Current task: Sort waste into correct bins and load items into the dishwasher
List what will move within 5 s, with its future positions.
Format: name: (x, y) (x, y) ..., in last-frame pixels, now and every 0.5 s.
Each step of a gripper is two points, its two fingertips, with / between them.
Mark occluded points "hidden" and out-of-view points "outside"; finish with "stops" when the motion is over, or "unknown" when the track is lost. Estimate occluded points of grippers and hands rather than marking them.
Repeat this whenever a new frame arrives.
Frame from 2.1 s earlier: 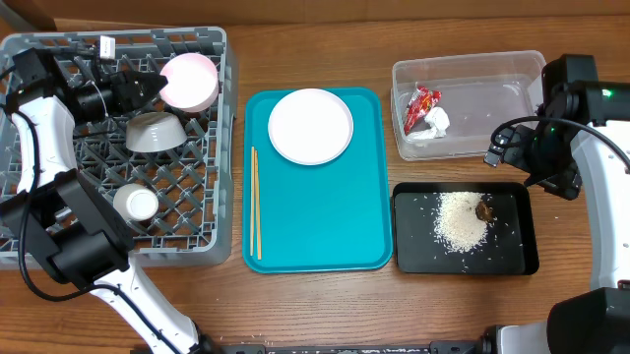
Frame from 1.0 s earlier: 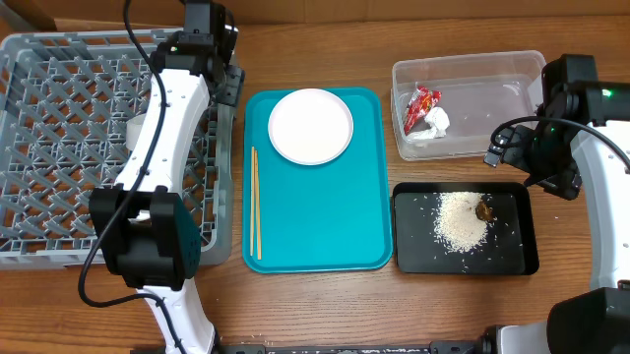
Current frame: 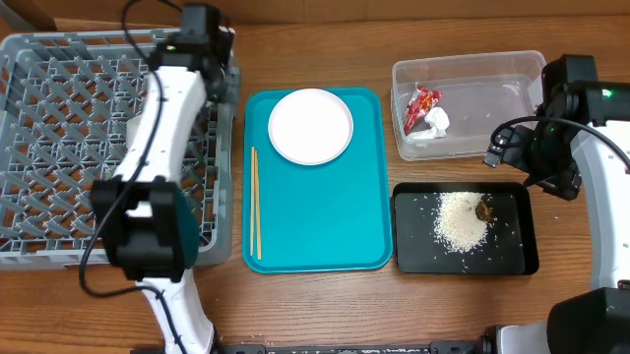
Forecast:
pink bowl: hidden (160, 54) (165, 66) (166, 78) (161, 84) stops
wooden chopstick: (257, 205) (257, 205) (257, 205) (257, 205) (257, 205) (257, 205) (257, 205) (257, 205) (260, 205) (269, 204) (273, 199)
robot's left gripper: (220, 87)/(220, 87) (177, 54)/(177, 54) (177, 63)/(177, 63) (140, 87)/(136, 80) (113, 107)/(126, 88) (191, 110)/(241, 105) (235, 193)/(286, 180) (246, 208)/(292, 192) (251, 216)/(294, 208) (261, 216)/(293, 212) (275, 220)/(275, 219)

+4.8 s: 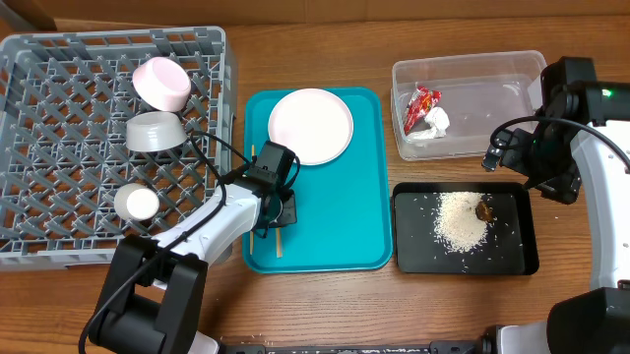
wooden chopstick: (276, 203) (270, 193) (220, 173) (178, 156) (191, 151) (200, 160) (204, 164) (205, 164) (205, 164) hidden hidden
wooden chopstick: (252, 200) (252, 200) (252, 200) (252, 200) (252, 200) (252, 200) (252, 200) (252, 200) (261, 198) (258, 172) (227, 165)
robot's left gripper: (274, 216)/(278, 216) (270, 213)/(270, 213) (198, 173)/(198, 173) (180, 167)/(180, 167) (195, 165)/(196, 165) (191, 167)/(210, 165) (240, 185)/(266, 182) (248, 205)/(274, 200) (263, 207)/(265, 207) (261, 188)/(261, 188) (205, 157)/(205, 157)

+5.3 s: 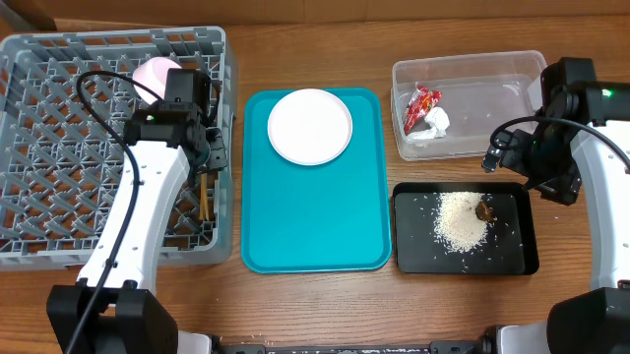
pinkish-white plate: (310, 126) (310, 127) (309, 128) (295, 150) (283, 128) (251, 103) (218, 113) (212, 123) stops
robot's left gripper: (186, 164)/(211, 159) (242, 137)/(271, 137) (314, 145)/(345, 161) (318, 178)/(324, 182) (338, 166)/(338, 166) (263, 98)/(263, 98) (240, 106)/(240, 106) (205, 125)/(231, 111) (147, 180)/(198, 159) (177, 208)/(231, 202) (162, 234)/(222, 234)
robot's right gripper: (488, 172)/(542, 195) (488, 171)/(542, 194) (488, 171)/(541, 194) (487, 170)/(539, 194) (487, 171)/(539, 194) (487, 171)/(539, 194) (487, 171)/(539, 194) (485, 173)/(538, 195) (444, 111)/(492, 118) (453, 134)/(504, 143) (472, 193)/(528, 201)

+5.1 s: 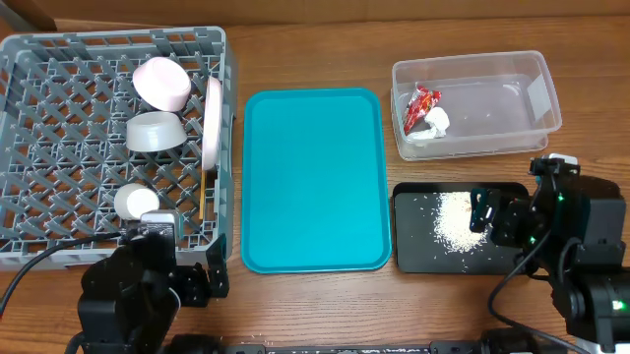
robot's left gripper: (163, 238)/(223, 238) (165, 249)/(225, 249) (165, 249)/(225, 249) (166, 249)/(225, 249) (166, 249)/(225, 249) (166, 249)/(225, 249) (166, 249)/(225, 249) (161, 240)/(222, 240) (183, 203)/(238, 208) (188, 206)/(239, 209) (188, 206)/(239, 209)
robot's right gripper: (472, 193)/(528, 202) (471, 192)/(526, 200) (476, 175)/(532, 175) (444, 202)/(495, 191) (435, 209)/(486, 194) (446, 205)/(498, 194) stops

